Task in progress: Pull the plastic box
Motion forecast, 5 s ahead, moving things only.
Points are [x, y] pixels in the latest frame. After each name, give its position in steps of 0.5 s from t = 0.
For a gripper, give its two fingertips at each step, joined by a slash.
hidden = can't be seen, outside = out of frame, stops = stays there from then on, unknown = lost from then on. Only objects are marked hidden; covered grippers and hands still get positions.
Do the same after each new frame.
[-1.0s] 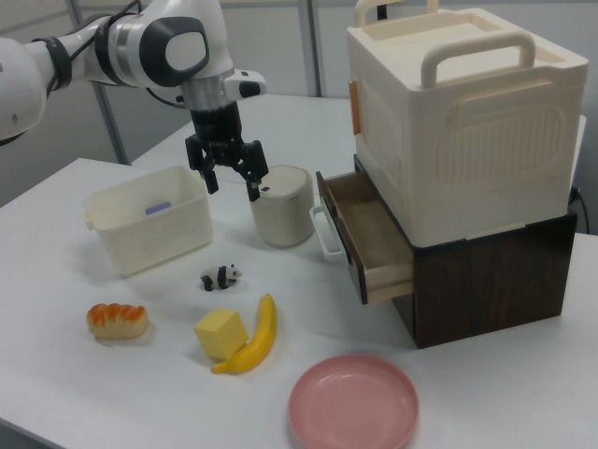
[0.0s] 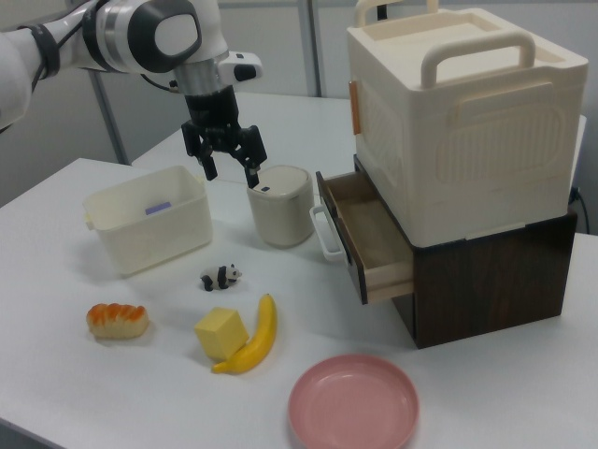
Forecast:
white plastic box: [149, 220] [149, 220] [149, 220] [149, 220] [149, 220] [149, 220] [149, 220] [149, 220] [160, 226] [165, 229] [165, 230]
gripper: [254, 185]/[216, 179] [257, 186]/[218, 180] [258, 188]/[219, 181] [260, 211]/[219, 206] [219, 197]/[175, 200] [178, 185]/[137, 196] [163, 197]/[124, 211] [174, 205]/[135, 219] [192, 215]/[152, 228] [202, 209]/[163, 224] [204, 187]/[163, 199]

